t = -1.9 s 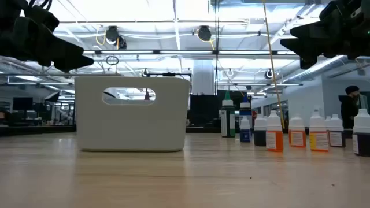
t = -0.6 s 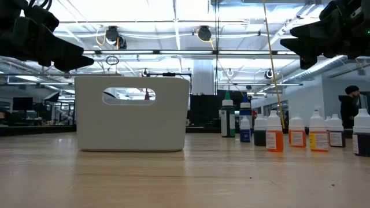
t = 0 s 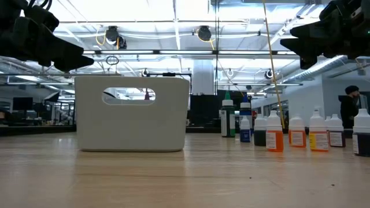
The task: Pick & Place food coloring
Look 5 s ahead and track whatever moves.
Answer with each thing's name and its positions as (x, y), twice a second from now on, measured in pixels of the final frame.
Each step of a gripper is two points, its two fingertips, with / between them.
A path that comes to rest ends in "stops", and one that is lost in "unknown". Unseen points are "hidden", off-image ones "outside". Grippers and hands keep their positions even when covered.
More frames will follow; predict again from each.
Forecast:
robot's left gripper: (96, 62)/(86, 52) (96, 62)/(86, 52) (96, 62)/(86, 52) (96, 59)/(87, 49) (97, 48)/(88, 36) (97, 53)/(87, 43) (97, 56)/(88, 48) (97, 53)/(89, 42) stops
robot's right gripper: (288, 46)/(281, 54) (288, 46)/(281, 54) (288, 46)/(281, 54) (288, 46)/(281, 54) (288, 32)/(281, 41) (280, 45)/(277, 54) (284, 50)/(283, 57) (321, 85)/(320, 86) (335, 116)/(333, 114) (332, 124)/(330, 122) (326, 124)/(325, 122)

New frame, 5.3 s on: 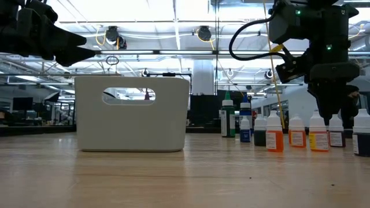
robot's right gripper: (328, 124)/(327, 123) (337, 129)/(336, 128) (345, 131)/(344, 130) (346, 131)/(344, 130) (328, 130)/(327, 130) (327, 130)/(327, 130) (318, 117)/(318, 117) (319, 114)/(319, 114) outside outside (296, 121)/(304, 123)

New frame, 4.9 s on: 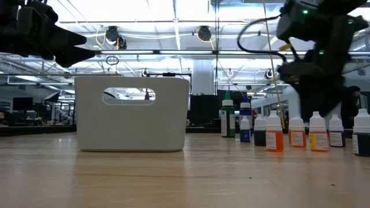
small dark food coloring bottle: hidden hidden hidden hidden hidden (259, 103) (187, 39) (139, 72) hidden hidden hidden
robot's right gripper: (302, 122)/(310, 124) (301, 121)/(307, 123) (293, 126)/(299, 128) (290, 125)/(296, 126) (291, 125)/(293, 125) (254, 94)/(255, 95) (186, 34)/(186, 36) (140, 69)/(140, 69) (155, 105)/(155, 105) (167, 121)/(167, 121) (164, 120)/(164, 120)

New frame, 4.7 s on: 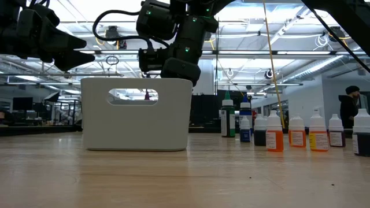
robot's right gripper: (167, 121)/(167, 121) (164, 120)/(164, 120) (164, 98)/(164, 98) (279, 38)/(279, 38) outside outside (329, 103)/(329, 103) (264, 88)/(264, 88) (240, 68)/(240, 68) (261, 104)/(261, 104) (341, 132)/(341, 132)

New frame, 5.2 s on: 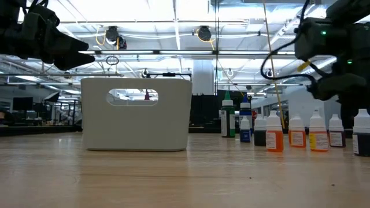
robot's left gripper: (97, 59)/(91, 47) (97, 60)/(91, 49) (97, 60)/(91, 49) (97, 58)/(91, 45) (97, 54)/(92, 40) (97, 53)/(92, 39) (97, 53)/(92, 39) (97, 54)/(92, 39) (97, 57)/(93, 41) (97, 58)/(92, 43) (96, 63)/(92, 49)
robot's right gripper: outside outside outside outside outside outside (284, 75)/(284, 75) outside outside (271, 41)/(266, 48) (296, 89)/(290, 92)

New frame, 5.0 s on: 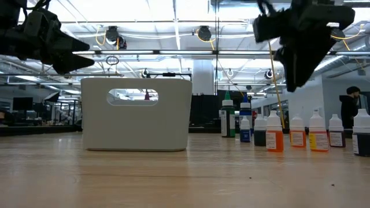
small orange food coloring bottle: (296, 131) (296, 131) (296, 131) (296, 131) (296, 131) (294, 129) (248, 83) (198, 65) hidden hidden hidden
robot's right gripper: (296, 89)/(290, 92) (295, 109)/(291, 109) (299, 125)/(295, 125) (295, 127)/(292, 127) (295, 128)/(292, 127) (293, 126)/(292, 126) (255, 74)/(254, 75) (198, 60)/(197, 61) (167, 96)/(166, 96) (175, 117)/(173, 117) (173, 117)/(171, 117)

